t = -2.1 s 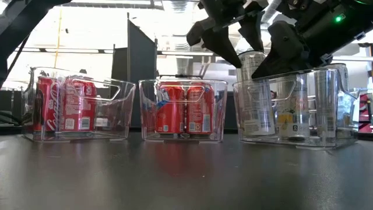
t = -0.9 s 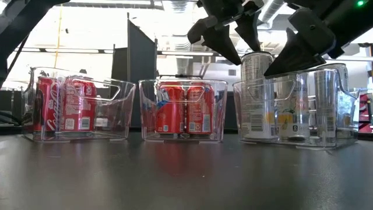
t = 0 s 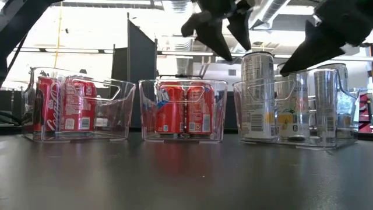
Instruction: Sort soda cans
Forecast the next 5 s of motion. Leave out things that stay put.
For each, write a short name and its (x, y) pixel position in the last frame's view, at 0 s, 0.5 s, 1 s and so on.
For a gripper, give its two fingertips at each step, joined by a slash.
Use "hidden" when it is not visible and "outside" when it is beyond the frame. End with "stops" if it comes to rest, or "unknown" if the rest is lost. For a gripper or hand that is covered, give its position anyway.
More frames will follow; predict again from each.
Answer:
left gripper: (230, 61)/(249, 50) outside outside outside (89, 70)/(101, 74) (79, 84)/(95, 88) (74, 90)/(93, 94) (71, 92)/(93, 96) (69, 94)/(93, 98) (69, 98)/(93, 100) (77, 105)/(98, 106)
right gripper: (280, 72)/(283, 75) (297, 22)/(301, 25) outside outside outside outside outside outside outside outside outside

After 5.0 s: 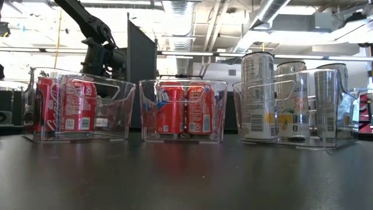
red Coca-Cola can: hidden hidden hidden hidden hidden (102, 103) (113, 71) (119, 36) (103, 15) (68, 38) (59, 70)
left gripper: (77, 105)/(98, 106) (77, 107)/(97, 108) (78, 107)/(96, 109) (79, 108)/(95, 109) (79, 108)/(95, 109) (96, 98)/(108, 100) (108, 70)/(119, 72) (115, 35)/(123, 36) (99, 12)/(106, 2) (72, 41)/(73, 38) (62, 72)/(61, 71)

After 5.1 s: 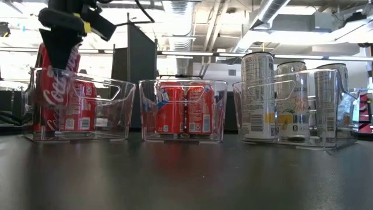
red Coca-Cola can: (57, 76) (55, 86) (52, 96) (50, 103) (47, 105) stops
left gripper: (60, 78)/(58, 77) (58, 88)/(55, 88) (55, 98)/(52, 98) (54, 104)/(50, 104) (56, 100)/(47, 101) (58, 96)/(44, 96) outside outside outside outside outside

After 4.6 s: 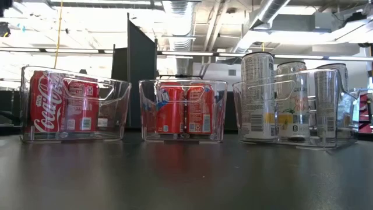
left gripper: outside outside (73, 4)/(71, 6) (89, 27)/(88, 30) (100, 34)/(99, 37) (98, 41)/(97, 44) (95, 44)/(94, 47) stops
right gripper: outside outside (314, 1)/(315, 4) (306, 15)/(307, 18) (298, 33)/(300, 36) (296, 41)/(297, 44) stops

